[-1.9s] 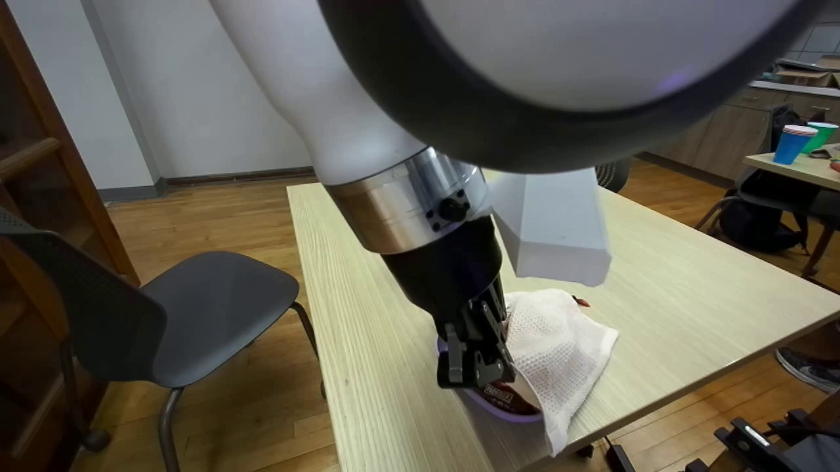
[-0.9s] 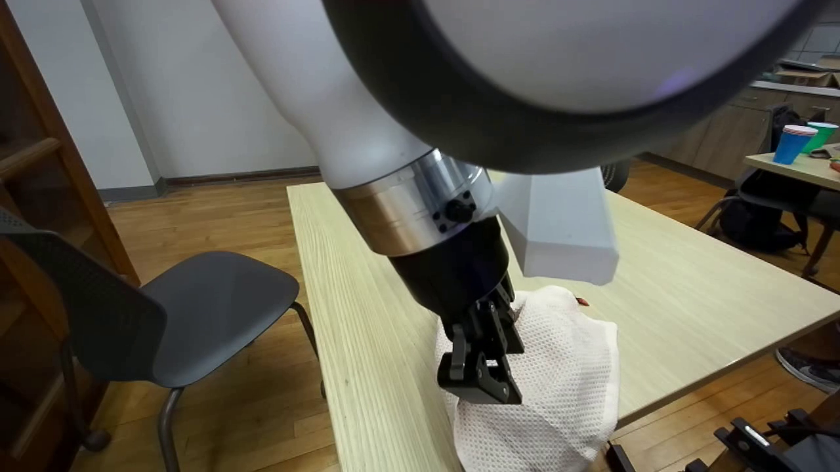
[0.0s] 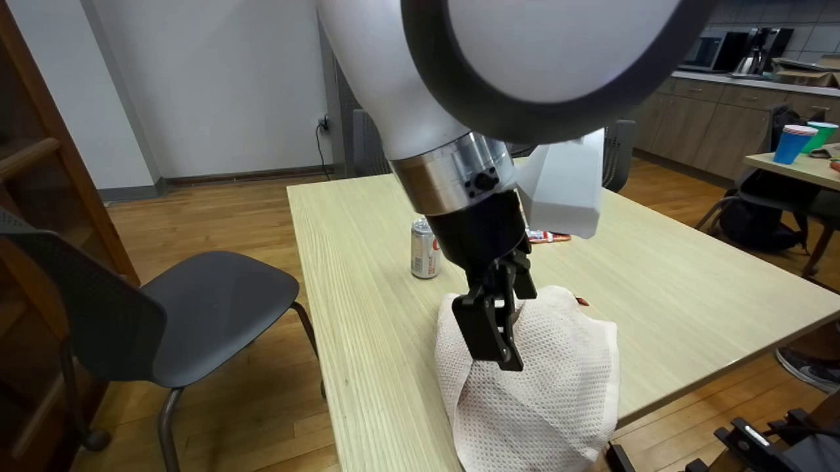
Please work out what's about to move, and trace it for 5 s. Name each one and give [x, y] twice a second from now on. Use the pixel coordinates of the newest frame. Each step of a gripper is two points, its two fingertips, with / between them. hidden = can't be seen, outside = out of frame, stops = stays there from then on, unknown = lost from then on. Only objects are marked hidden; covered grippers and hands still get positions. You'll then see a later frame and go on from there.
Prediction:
gripper: [523, 298]/[514, 362] [512, 294]/[485, 342] [490, 306]/[444, 338] [491, 311]/[438, 333] [500, 310]/[445, 326] [509, 313]/[452, 326] [513, 319]/[456, 329] [513, 317]/[456, 326] [499, 324]/[472, 328] [502, 321]/[472, 325] [513, 307]/[457, 314]

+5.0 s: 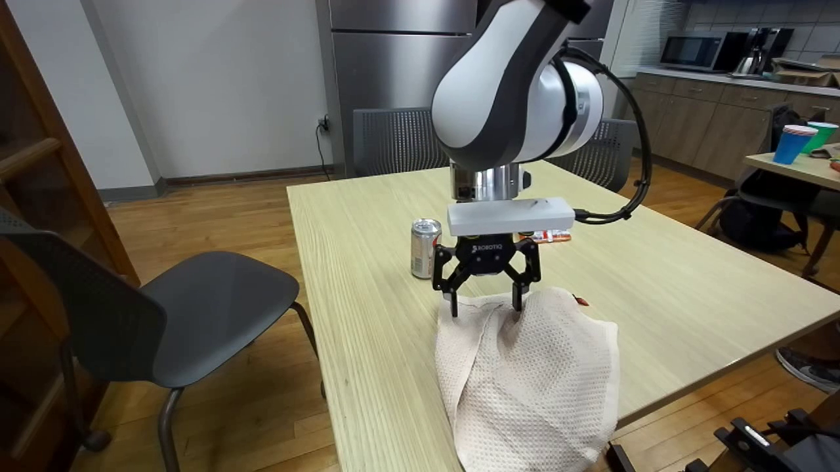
white waffle-weave towel: [528, 378] [528, 378] [527, 378] [527, 378] [525, 377] [521, 376] [516, 375] [511, 373] stops
gripper: [513, 307]/[457, 314] [511, 302]/[455, 308] [496, 307]/[466, 310] [482, 309]/[479, 310] [467, 305]/[464, 305] [440, 300]/[438, 300] [418, 306]/[415, 306] [413, 312]/[395, 315] [427, 300]/[377, 307] [444, 289]/[387, 296] [487, 273]/[433, 283]

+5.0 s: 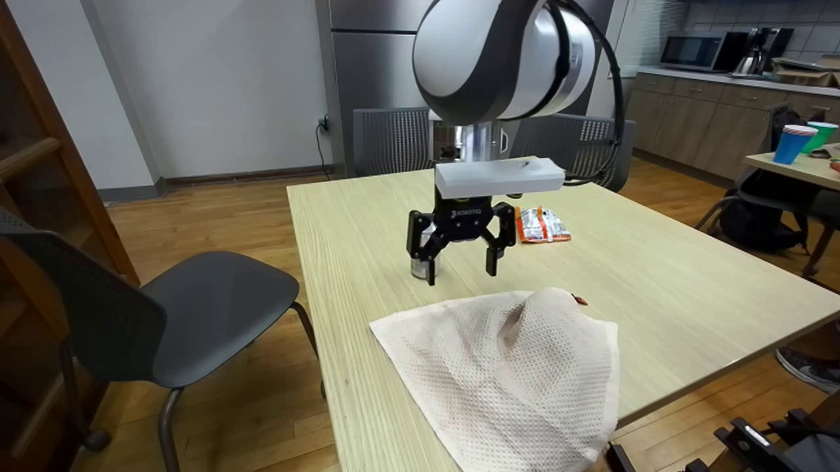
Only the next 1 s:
gripper: [487, 273]/[433, 283] [541, 254]/[492, 265] [585, 241]/[540, 253]

